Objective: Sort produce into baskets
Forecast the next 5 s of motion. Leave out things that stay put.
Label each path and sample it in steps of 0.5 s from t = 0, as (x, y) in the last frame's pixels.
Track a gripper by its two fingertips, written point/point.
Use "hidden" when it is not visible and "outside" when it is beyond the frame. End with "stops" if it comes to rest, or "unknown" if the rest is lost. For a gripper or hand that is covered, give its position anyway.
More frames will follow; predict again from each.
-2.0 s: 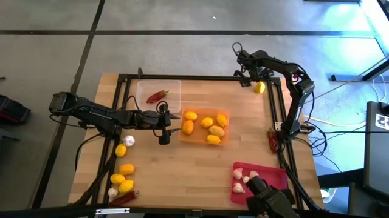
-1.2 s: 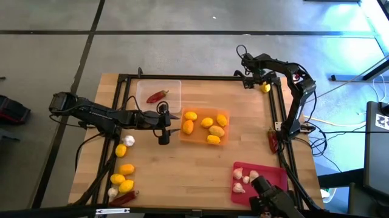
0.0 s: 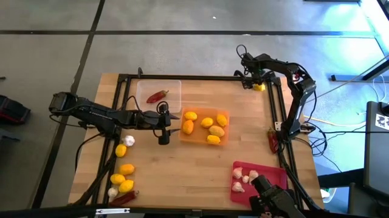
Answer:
yellow lemon: (259, 87) (258, 86) (256, 86) (245, 94) (227, 109) (211, 121) (206, 126) (200, 131) (197, 134) stops
robot's left gripper: (180, 120)/(180, 129) (180, 120)/(180, 129) (180, 120)/(180, 129) (180, 121)/(181, 131) (181, 131)/(181, 141) (178, 139)/(178, 150) (178, 138)/(178, 149) (174, 143)/(174, 154) (148, 164)/(148, 173) (135, 164)/(136, 174) (127, 162)/(128, 172)
robot's right gripper: (253, 89)/(264, 85) (253, 89)/(262, 85) (254, 89)/(259, 87) (247, 85)/(252, 82) (223, 97)/(227, 92) (203, 128)/(204, 121) (200, 133)/(201, 126) (199, 136)/(202, 124) (194, 145)/(196, 132) stops

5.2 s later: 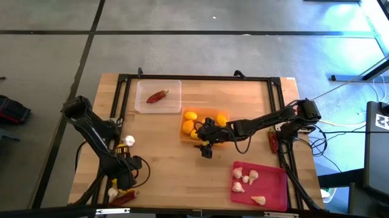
orange-yellow lemon: hidden hidden hidden hidden (180, 129) (183, 129) (185, 133) (189, 136) stops
robot's left gripper: (127, 162)/(128, 172) (128, 164)/(128, 171) (147, 151)/(148, 159) (172, 137)/(173, 146) (182, 126)/(184, 134) (187, 126)/(189, 134) (186, 127)/(188, 135) (185, 126)/(187, 137) (166, 136)/(168, 148) (140, 138)/(146, 147) (129, 136)/(136, 144)

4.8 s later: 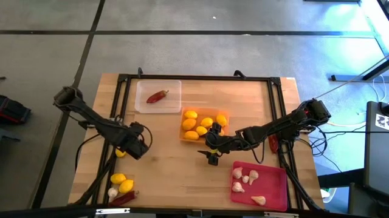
yellow lemon: (121, 150) (121, 150) (121, 151) (121, 154) (123, 157) hidden hidden hidden hidden hidden (201, 119)
robot's left gripper: (131, 135)/(139, 142) (123, 144)/(130, 152) (120, 147)/(127, 154) (120, 150)/(127, 157) (124, 153)/(128, 159) (143, 153)/(146, 159) (163, 139)/(164, 146) (185, 127)/(186, 134) (195, 119)/(197, 125) (203, 113)/(205, 119) (203, 115)/(206, 123)

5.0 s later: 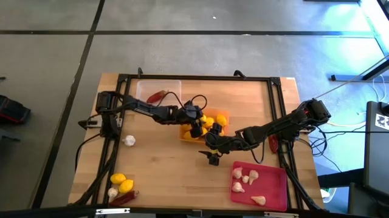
robot's left gripper: (203, 115)/(206, 123) (196, 112)/(199, 121) (173, 122)/(174, 132) (150, 132)/(154, 141) (137, 137)/(144, 144) (127, 136)/(135, 142) (126, 137)/(134, 143) (128, 139)/(134, 147) (132, 141)/(135, 147) (142, 139)/(144, 145) (165, 137)/(165, 144)

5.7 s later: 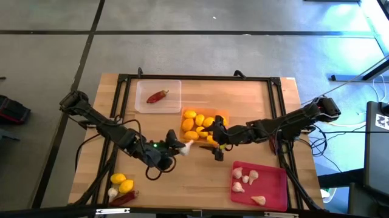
white garlic bulb: (185, 149) (189, 155) (189, 156) (189, 157) (189, 157) (194, 155) (210, 161) (230, 174) (253, 180) hidden hidden
robot's left gripper: (185, 146)/(182, 151) (189, 153)/(185, 158) (189, 154)/(186, 158) (189, 153)/(186, 158) (189, 153)/(186, 158) (188, 150)/(184, 159) (179, 146)/(176, 156) (177, 144)/(174, 155) stops
robot's right gripper: (200, 147)/(201, 132) (198, 158)/(195, 146) (196, 157)/(194, 150) (196, 156)/(194, 150) (196, 154)/(195, 153) (199, 152)/(199, 152) (217, 154)/(217, 154) (237, 171)/(237, 170) (260, 181)/(260, 181) (274, 179)/(274, 179) (278, 175)/(278, 175)

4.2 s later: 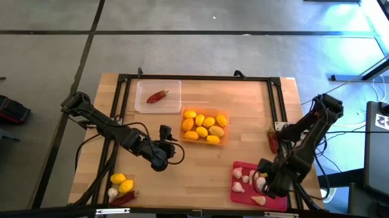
white garlic bulb: (261, 183) hidden hidden hidden hidden (275, 176) stops
yellow lemon: (126, 186) (126, 186) (126, 186) (126, 186) (126, 186) (126, 186) hidden hidden hidden hidden (145, 168)
robot's left gripper: (177, 141)/(175, 152) (177, 141)/(175, 152) (177, 141)/(175, 152) (177, 142)/(176, 153) (168, 157)/(167, 168) (143, 172)/(146, 182) (126, 182)/(132, 191) (125, 180)/(130, 188) (125, 179)/(130, 188) (125, 181)/(129, 187) (136, 176)/(138, 182)
robot's right gripper: (267, 182)/(267, 182) (275, 178)/(275, 178) (278, 177)/(280, 173) (254, 175)/(256, 166) (236, 163)/(237, 154) (235, 155)/(236, 147) stops

